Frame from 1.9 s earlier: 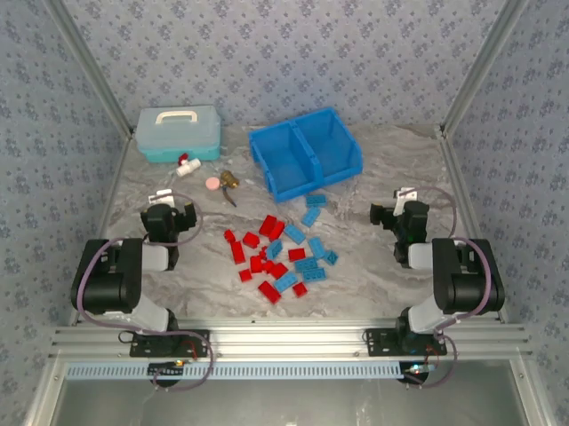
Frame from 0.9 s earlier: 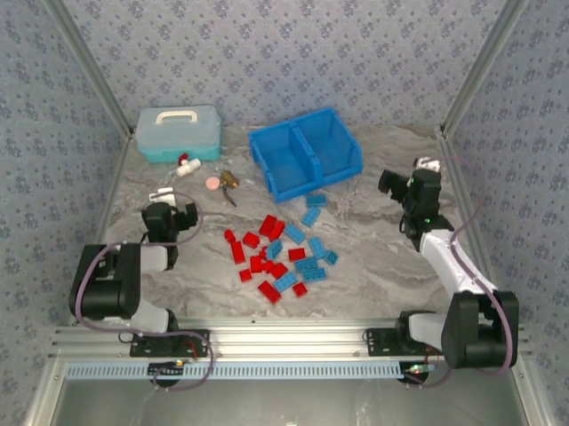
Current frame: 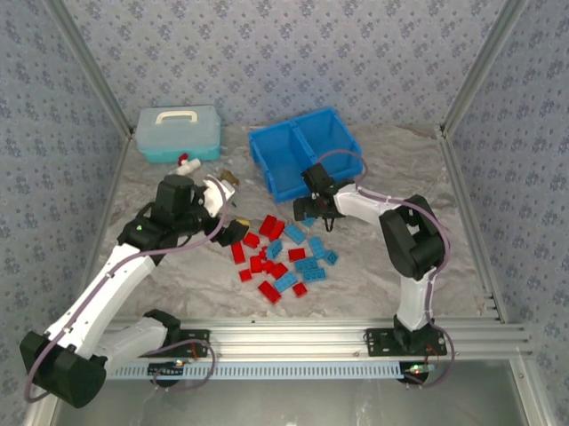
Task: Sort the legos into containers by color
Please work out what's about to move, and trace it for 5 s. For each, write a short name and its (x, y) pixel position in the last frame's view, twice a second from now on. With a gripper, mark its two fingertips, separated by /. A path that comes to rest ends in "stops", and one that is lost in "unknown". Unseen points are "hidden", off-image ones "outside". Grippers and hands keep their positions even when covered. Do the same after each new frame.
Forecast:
robot's left gripper: (223, 200)/(247, 223) (229, 212)/(249, 236) (230, 212)/(250, 237) (228, 211)/(247, 238) (225, 210)/(246, 237) (226, 211)/(246, 238) (237, 217)/(254, 245) (238, 218)/(254, 244) (236, 217)/(253, 244) (234, 216)/(252, 242) (218, 211)/(244, 231)
robot's right gripper: (302, 212)/(331, 210) (305, 203)/(330, 201) (313, 205)/(330, 203) (322, 127)/(340, 131) (317, 139)/(336, 147) (322, 144)/(345, 149) (319, 247)/(349, 251) (327, 256)/(342, 262) (335, 256)/(345, 259) (347, 170)/(356, 173) (332, 147)/(343, 151)

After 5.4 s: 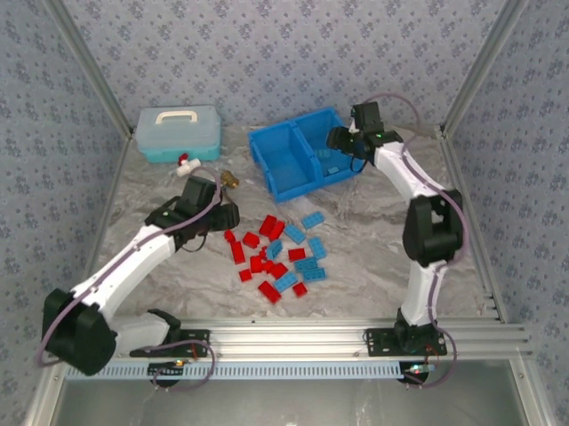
small red lego brick: (229, 236) (229, 236) (228, 233) (244, 215) (260, 197) (276, 179) stops
long red lego brick: (237, 252) (237, 252) (237, 252) (237, 252) (237, 252) (237, 252) (237, 252) (237, 252) (246, 195) hidden hidden
robot's left gripper: (209, 218)/(233, 214) (216, 241)/(234, 231) (223, 233)/(227, 231) (265, 147)/(270, 146) (274, 141)/(286, 141) (246, 158)/(263, 157) (227, 255)/(246, 251) (232, 255)/(242, 253) (235, 217)/(244, 216) (262, 145)/(269, 144) (275, 146)/(284, 145)
robot's right gripper: (331, 140)/(347, 145) (319, 167)/(346, 171) (322, 170)/(349, 174) (332, 168)/(361, 173) (345, 182)/(377, 188) (341, 185)/(372, 191) (331, 186)/(361, 192) stops

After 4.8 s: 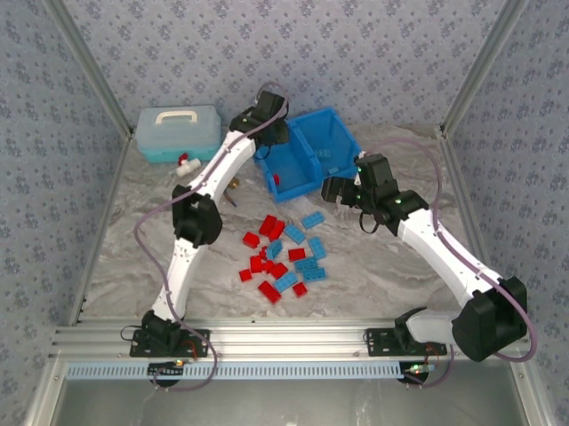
blue rectangular lego brick: (312, 220) (312, 220) (312, 220) (312, 220) hidden hidden hidden hidden hidden hidden (327, 159)
robot's left gripper: (275, 135)/(282, 134) (275, 148)/(289, 147) (258, 159)/(274, 159) (231, 212)/(254, 214) (230, 211)/(257, 213) (226, 212)/(254, 214) (226, 209)/(256, 211) (224, 210)/(254, 213) (222, 212)/(252, 214) (232, 230)/(255, 233) (243, 237)/(259, 240)
robot's right gripper: (328, 187)/(359, 192) (329, 187)/(360, 192) (325, 188)/(355, 194) (300, 214)/(328, 215) (304, 219)/(328, 227) (318, 222)/(326, 225) (326, 172)/(333, 173) (333, 140)/(340, 140) (325, 143)/(340, 143) (320, 147)/(343, 147) (322, 177)/(344, 178)

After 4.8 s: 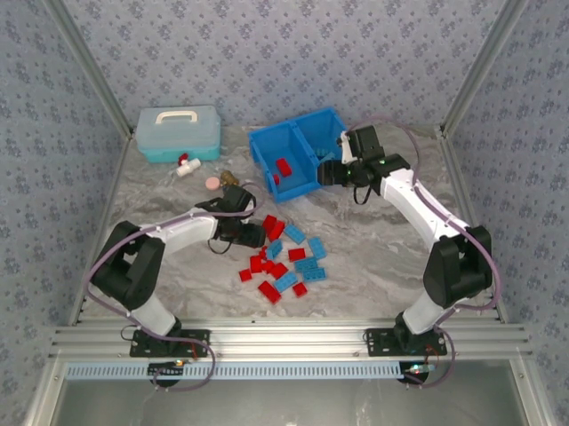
red square lego brick: hidden (249, 246) (216, 278) (216, 278) hidden hidden hidden hidden (275, 170) stops
red lego brick: (256, 264) (256, 264) (258, 281) stops
robot's left gripper: (239, 236)/(259, 240) (246, 236)/(257, 238) (232, 232)/(262, 233) (198, 282)/(229, 275) (211, 280)/(225, 277) (232, 236)/(245, 235) (278, 131)/(291, 132) (276, 141)/(292, 143) (264, 133)/(286, 136) (237, 195)/(265, 201) (235, 193)/(265, 200)
robot's right gripper: (322, 175)/(344, 175) (322, 176)/(345, 177) (322, 175)/(345, 176) (317, 174)/(346, 176) (316, 174)/(345, 176) (316, 174)/(345, 176) (324, 174)/(355, 178) (329, 180)/(361, 183) (309, 231)/(338, 228) (311, 251)/(327, 247) (324, 230)/(332, 229)

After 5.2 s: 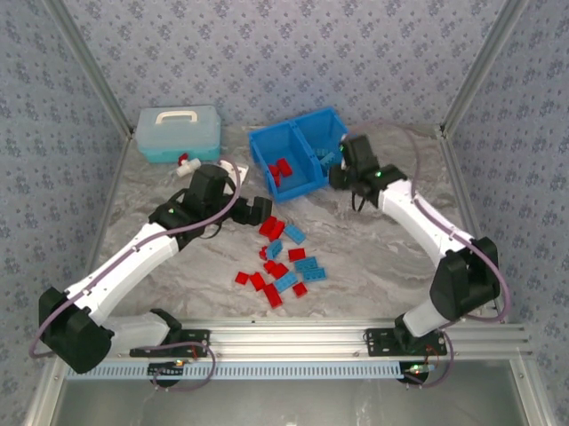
long red lego brick: (268, 225) (268, 225) (268, 225) hidden (266, 225) (265, 222) (268, 216) hidden (293, 155) stops
robot's left gripper: (239, 195)/(268, 204) (235, 215)/(265, 222) (239, 229)/(268, 233) (256, 225)/(272, 228) (258, 224)/(273, 227) (263, 224)/(268, 225) (276, 160)/(282, 161) (286, 139)/(291, 140) (283, 134)/(295, 135) (254, 158)/(274, 162) (234, 196)/(263, 203)
robot's right gripper: (335, 175)/(344, 175) (337, 141)/(345, 142) (329, 148)/(347, 149) (330, 157)/(354, 158) (332, 175)/(355, 176) (330, 176)/(355, 177) (329, 170)/(360, 173) (331, 177)/(362, 181) (328, 184)/(359, 186) (298, 229)/(323, 218) (297, 237)/(310, 231)

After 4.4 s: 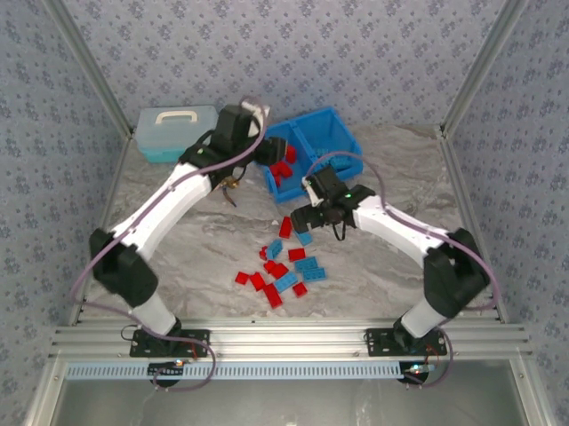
long red lego brick: (286, 227) (286, 227) (286, 227) (286, 227) (286, 227) hidden hidden hidden (304, 146) hidden (289, 181)
blue rectangular lego brick: (302, 234) hidden hidden hidden (328, 147) (324, 142) (321, 138) stops
robot's left gripper: (263, 142)/(281, 145) (235, 195)/(263, 202) (235, 195)/(265, 202) (249, 200)/(278, 210) (250, 212)/(278, 223) (268, 222)/(294, 230) (280, 228)/(297, 233) (283, 227)/(292, 229) (294, 137)/(303, 137) (289, 153)/(300, 152) (286, 146)/(302, 145)
robot's right gripper: (299, 221)/(326, 211) (296, 237)/(312, 229) (302, 225)/(310, 222) (330, 132)/(339, 130) (321, 134)/(336, 132) (325, 136)/(349, 133) (329, 182)/(361, 179) stops

